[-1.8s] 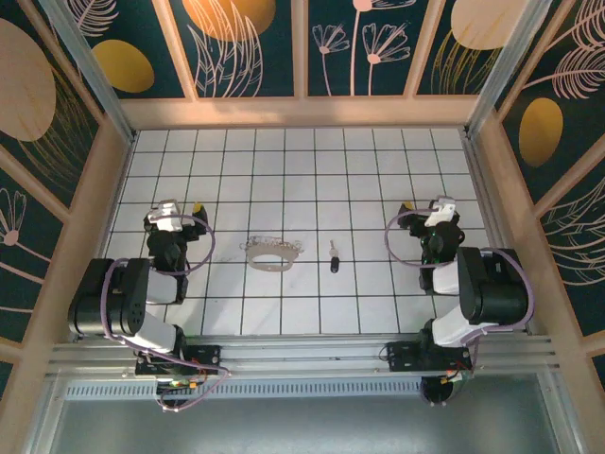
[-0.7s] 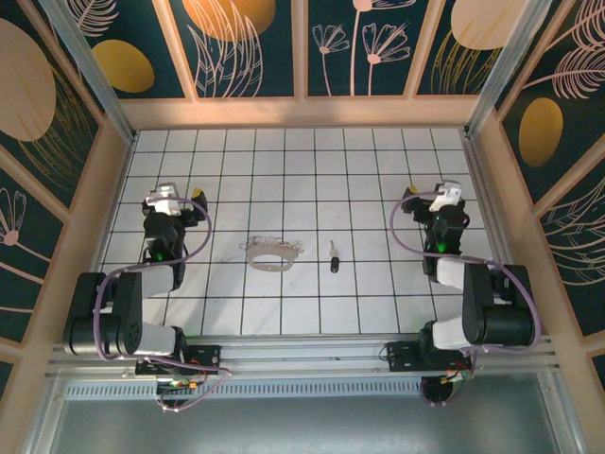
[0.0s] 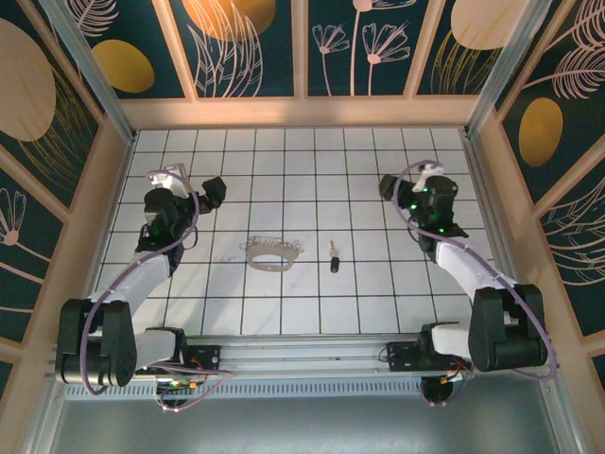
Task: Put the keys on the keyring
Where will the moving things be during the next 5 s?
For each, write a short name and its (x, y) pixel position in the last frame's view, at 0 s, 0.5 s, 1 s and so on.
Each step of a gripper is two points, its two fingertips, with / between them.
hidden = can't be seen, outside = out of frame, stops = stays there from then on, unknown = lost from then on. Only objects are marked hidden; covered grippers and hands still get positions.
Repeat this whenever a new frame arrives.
robot's left gripper: (190, 183)/(218, 177) (235, 216)/(258, 210) (267, 244)/(289, 237) (272, 242)/(295, 233) (271, 245)/(295, 236) (269, 244)/(293, 236) (269, 248)/(293, 240) (270, 244)/(296, 238) (265, 228)/(293, 225) (272, 217)/(299, 215) (270, 203)/(297, 202)
robot's right gripper: (388, 177)/(412, 184) (335, 213)/(358, 214) (339, 211)/(364, 214) (338, 210)/(363, 213) (336, 213)/(360, 216) (335, 214)/(358, 216) (332, 215)/(355, 218) (323, 221)/(344, 221) (315, 234)/(332, 232) (298, 250)/(310, 246) (292, 249)/(304, 245)

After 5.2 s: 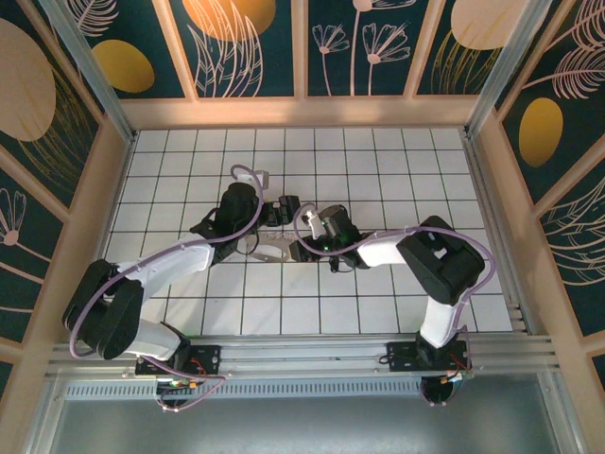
metal plate with keyrings: (270, 247) (271, 246) (273, 246) (261, 249) (244, 252) (241, 252) (239, 253) (238, 252) (237, 252) (236, 251) (240, 249)
robot's left gripper: (268, 201)/(296, 200) (256, 196)/(285, 195) (250, 194)/(279, 193) (250, 194)/(279, 193) (250, 194)/(279, 193) (236, 191)/(265, 187) (226, 189)/(254, 183) stops
robot's right gripper: (291, 250)/(302, 245) (291, 253)/(301, 247) (294, 254)/(303, 247) (298, 248)/(304, 244) (299, 242)/(299, 242) (273, 255)/(283, 247) (261, 280)/(270, 271) (254, 279)/(260, 271) (260, 275)/(266, 267) (256, 271)/(261, 265) (259, 265)/(259, 265)

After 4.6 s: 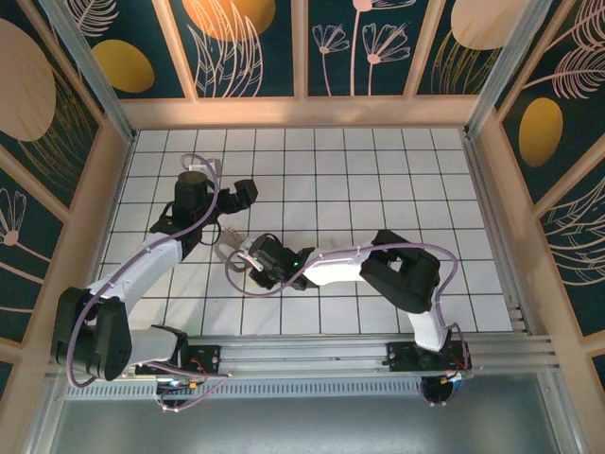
metal plate with keyrings: (235, 251) (241, 248) (246, 246) (279, 222) (302, 191) (314, 198) (313, 201) (312, 203) (309, 204) (312, 201) (317, 194)
robot's left gripper: (224, 191)/(252, 185) (226, 192)/(253, 186) (227, 192)/(254, 186) (240, 186)/(262, 183) (265, 173)/(272, 175) (288, 168)/(295, 173) (301, 169)/(306, 174) (306, 173)/(309, 178) (309, 175)/(311, 178) (311, 177)/(311, 177) (314, 171)/(314, 171)
robot's right gripper: (256, 271)/(261, 265) (259, 265)/(259, 265) (269, 251)/(269, 251) (295, 202)/(295, 202) (319, 171)/(319, 171) (324, 174)/(324, 174) (319, 182)/(319, 182) (317, 180)/(317, 180) (314, 181)/(314, 181) (314, 181)/(315, 180) (332, 180)/(338, 173)

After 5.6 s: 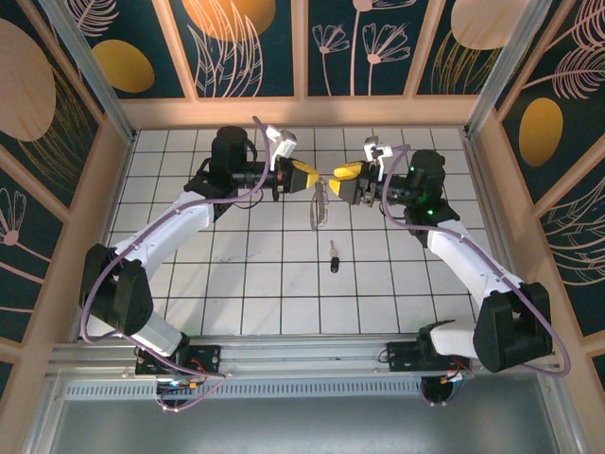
metal plate with keyrings: (320, 203) (320, 203) (320, 204) (322, 193) (326, 187) (322, 189) (321, 187) (320, 184) (316, 184) (309, 185) (307, 188)
robot's left gripper: (317, 175)/(317, 175) (318, 177)/(318, 177) (317, 177)/(317, 177) (310, 170)/(315, 178) (295, 149)/(304, 159) (304, 151)/(309, 161) (305, 152)/(308, 160) (310, 156)/(312, 163) stops
robot's right gripper: (331, 181)/(335, 173) (326, 179)/(329, 172) (321, 177)/(322, 176) (326, 171)/(326, 171) (337, 161)/(337, 161) (334, 158)/(334, 158) (324, 158)/(324, 158) (320, 158)/(320, 158) stops

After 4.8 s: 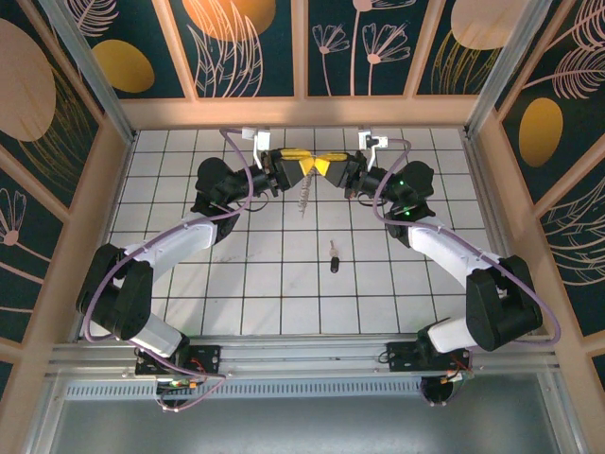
metal plate with keyrings: (306, 188) (308, 187) (312, 187) (312, 186) (311, 185) (315, 187) (316, 191) (318, 194) (314, 214) (313, 222) (315, 223)
robot's left gripper: (311, 155)/(313, 160) (312, 157)/(312, 159) (313, 159)/(313, 159) (314, 158)/(314, 158) (313, 158)/(313, 158) (313, 158)/(313, 158) (315, 163)/(315, 163) (315, 167)/(315, 167) (313, 189)/(313, 189) (312, 198)/(312, 198) (314, 204)/(314, 204)
robot's right gripper: (317, 160)/(317, 160) (317, 160)/(317, 160) (317, 160)/(317, 160) (317, 160)/(317, 160) (317, 159)/(317, 159) (317, 159)/(317, 159) (331, 161)/(335, 156) (353, 179)/(360, 177) (355, 193)/(363, 193) (356, 204)/(365, 205) (358, 204)/(367, 205)

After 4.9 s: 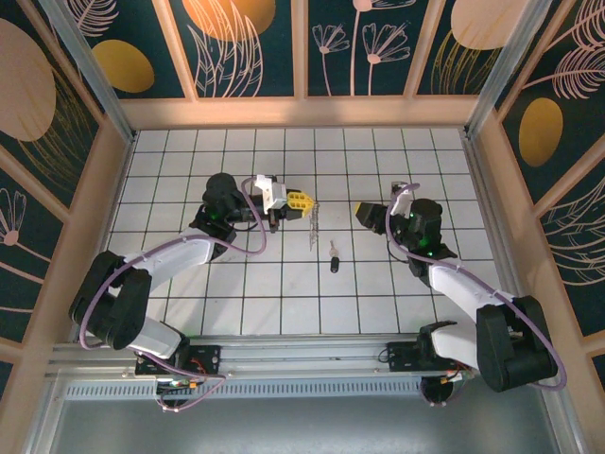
metal plate with keyrings: (314, 225) (320, 213) (323, 213) (324, 218) (324, 216) (324, 216) (322, 210) (324, 205) (326, 200) (325, 195) (325, 190)
robot's left gripper: (314, 203)/(314, 203) (320, 195)/(320, 195) (325, 187)/(325, 187) (326, 191)/(326, 191) (326, 189)/(326, 189) (326, 188)/(326, 188) (325, 186)/(325, 186) (316, 165)/(321, 183) (285, 147)/(307, 169) (277, 142)/(303, 163) (276, 144)/(303, 165)
robot's right gripper: (357, 204)/(367, 205) (353, 204)/(361, 203) (348, 195)/(354, 190) (342, 192)/(344, 185) (331, 194)/(332, 188) (329, 190)/(330, 186) (329, 187)/(329, 187) (332, 179)/(332, 179) (333, 177)/(333, 177) (333, 166)/(333, 166) (332, 164)/(332, 164)

